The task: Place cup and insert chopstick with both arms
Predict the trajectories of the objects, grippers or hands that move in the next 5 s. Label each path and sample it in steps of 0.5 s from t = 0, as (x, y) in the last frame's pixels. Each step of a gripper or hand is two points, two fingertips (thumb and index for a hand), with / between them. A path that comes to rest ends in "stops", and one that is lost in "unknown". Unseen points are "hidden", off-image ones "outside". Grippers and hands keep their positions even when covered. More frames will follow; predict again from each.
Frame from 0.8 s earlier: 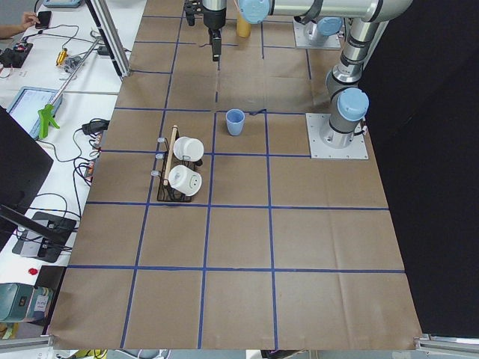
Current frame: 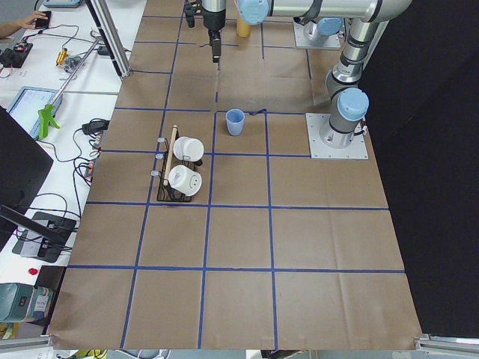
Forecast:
light blue cup: (235, 122) (235, 122) (235, 122) (235, 122) (235, 122) (234, 122) (233, 121) (232, 121) (225, 111) (216, 96) (216, 83)
right gripper: (216, 63)/(216, 60) (216, 63)/(216, 60) (217, 67)/(218, 64) (222, 79)/(222, 75) (226, 90)/(227, 87) (229, 99)/(229, 95) (230, 104)/(230, 101) (231, 110)/(231, 108) (225, 103)/(225, 101) (215, 87)/(215, 85) (216, 75)/(216, 73)
human hand: (41, 14)/(47, 18) (29, 15)/(33, 18) (19, 18)/(22, 21) (16, 28)/(17, 32) (12, 38)/(12, 43) (10, 42)/(10, 48) stops

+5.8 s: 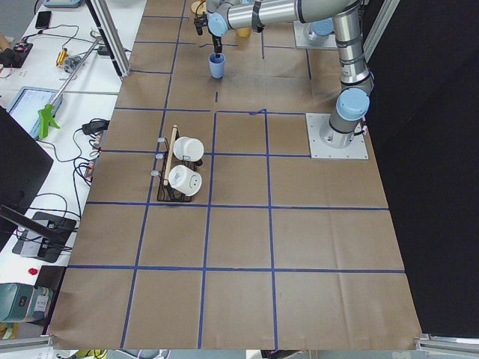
right gripper: (218, 58)/(218, 55) (212, 46)/(213, 43) (209, 53)/(209, 50) (210, 57)/(210, 54) (214, 59)/(214, 56) (218, 61)/(218, 58) stops

